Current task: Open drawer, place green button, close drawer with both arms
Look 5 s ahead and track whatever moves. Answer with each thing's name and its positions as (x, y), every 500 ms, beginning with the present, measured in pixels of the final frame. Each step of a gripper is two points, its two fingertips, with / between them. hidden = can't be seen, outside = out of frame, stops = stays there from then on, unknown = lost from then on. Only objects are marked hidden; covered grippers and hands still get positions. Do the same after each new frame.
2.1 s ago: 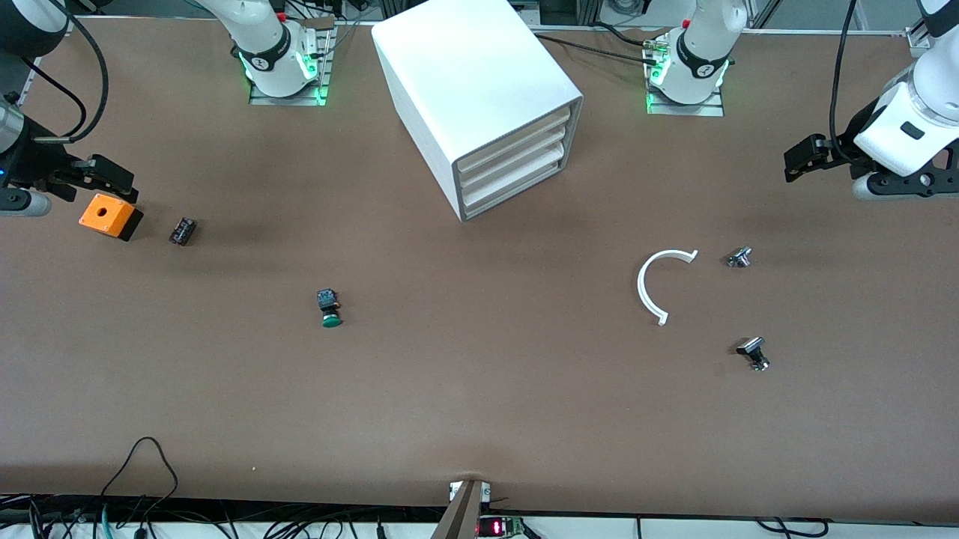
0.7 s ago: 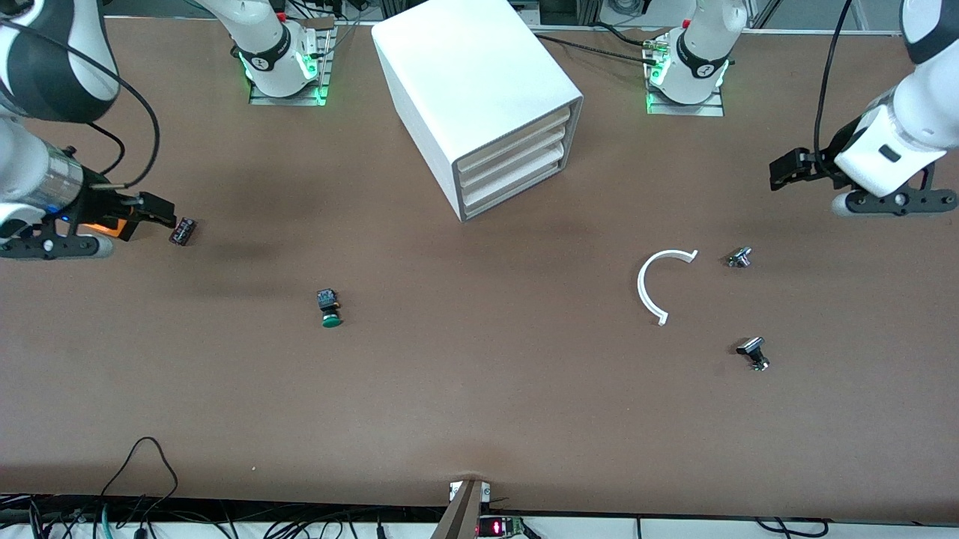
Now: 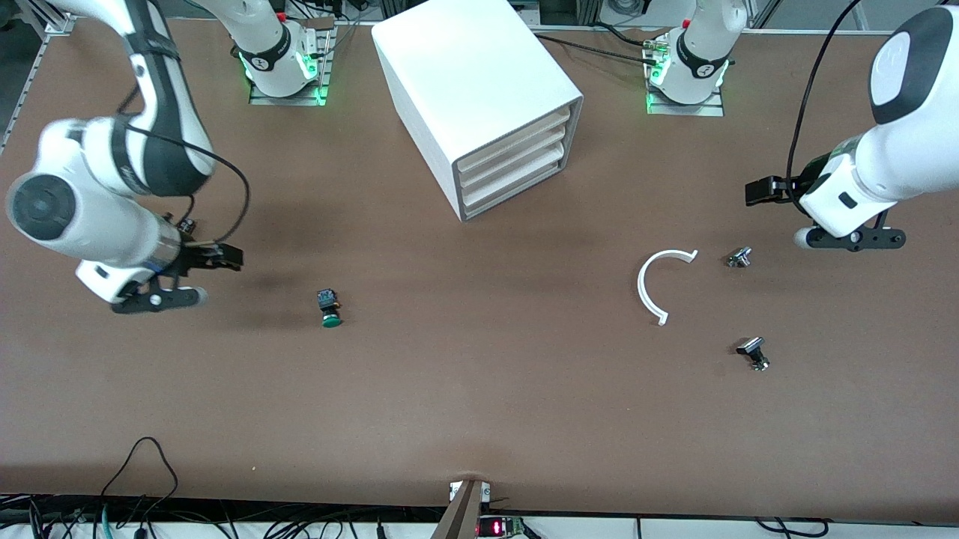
green push button: (328, 308) (328, 308) (328, 308) (328, 308) (328, 308) (328, 308) (329, 315) (349, 319) (399, 299) (456, 265) (513, 231)
white drawer: (490, 150) (490, 150) (490, 150) (490, 150) (491, 151) (503, 164) (530, 197) stops
robot's left gripper: (749, 200)/(802, 200) (682, 207)/(724, 210) (591, 198)/(621, 201) (546, 187)/(566, 191) (508, 170)/(524, 174) (520, 184)/(525, 185) (553, 226)/(558, 227) (560, 247)/(578, 252) (640, 283)/(661, 291) (755, 224)/(795, 245) (823, 182)/(880, 194)
robot's right gripper: (188, 272)/(236, 267) (248, 295)/(291, 287) (281, 310)/(321, 295) (297, 308)/(334, 291) (304, 309)/(340, 292) (313, 307)/(338, 297) (318, 310)/(334, 303) (327, 324)/(344, 316) (405, 302)/(420, 288) (454, 279)/(463, 261) (522, 232)/(521, 214)

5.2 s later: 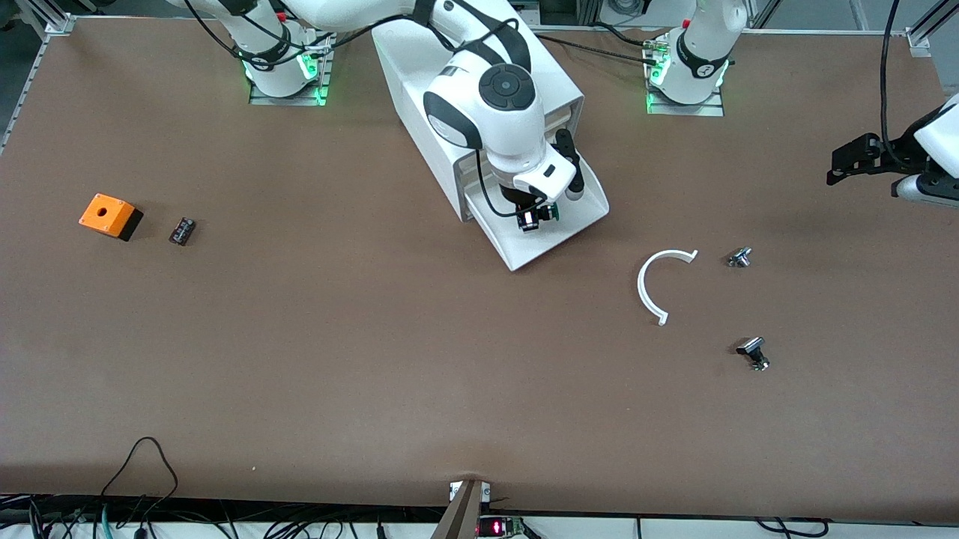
robot's left gripper: (830, 180)/(890, 191) (828, 182)/(888, 189) (816, 179)/(875, 180) (816, 182)/(874, 181) (827, 185)/(882, 183) (820, 184)/(876, 183) (819, 184)/(875, 183) (818, 184)/(874, 183) (820, 198)/(876, 198) (791, 233)/(841, 233) (714, 268)/(758, 261)
robot's right gripper: (529, 230)/(525, 213) (523, 235)/(517, 219) (526, 229)/(520, 214) (527, 227)/(521, 212) (529, 225)/(524, 210) (537, 231)/(537, 195) (521, 232)/(535, 196) (417, 238)/(458, 208) (326, 261)/(382, 264) (200, 288)/(252, 307) (109, 275)/(164, 287)

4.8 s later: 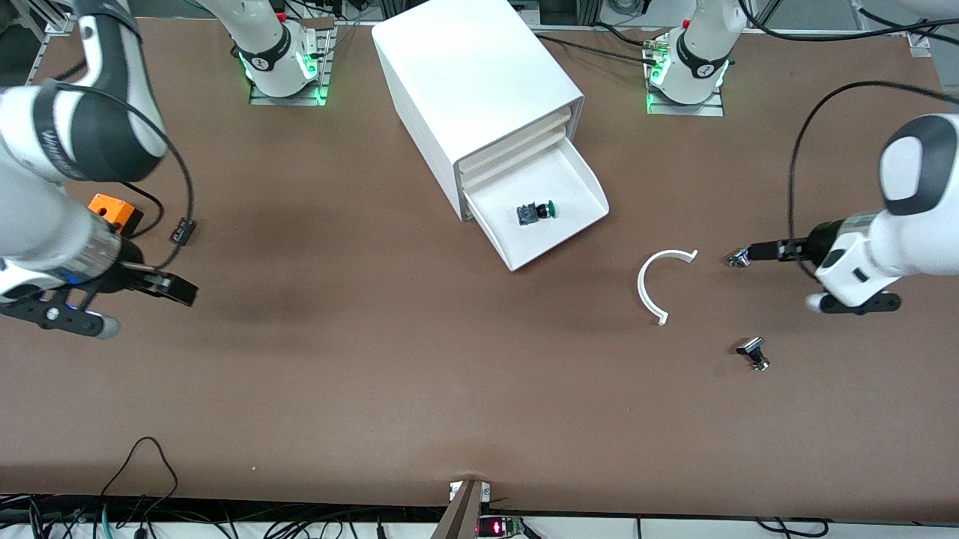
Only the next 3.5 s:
green push button: (535, 213) (535, 213) (535, 212) (527, 200) (506, 174) hidden hidden hidden
white drawer: (533, 202) (533, 202) (533, 202) (523, 190) (496, 158) (490, 150) stops
robot's left gripper: (751, 252)/(797, 251) (637, 280)/(676, 266) (568, 277)/(601, 258) (538, 246)/(570, 227) (499, 200)/(531, 183) (495, 198)/(529, 183) (583, 270)/(620, 258) (719, 229)/(766, 226)
robot's right gripper: (138, 285)/(190, 300) (65, 262)/(124, 269) (58, 227)/(119, 231) (60, 218)/(116, 221) (72, 220)/(126, 223) stops

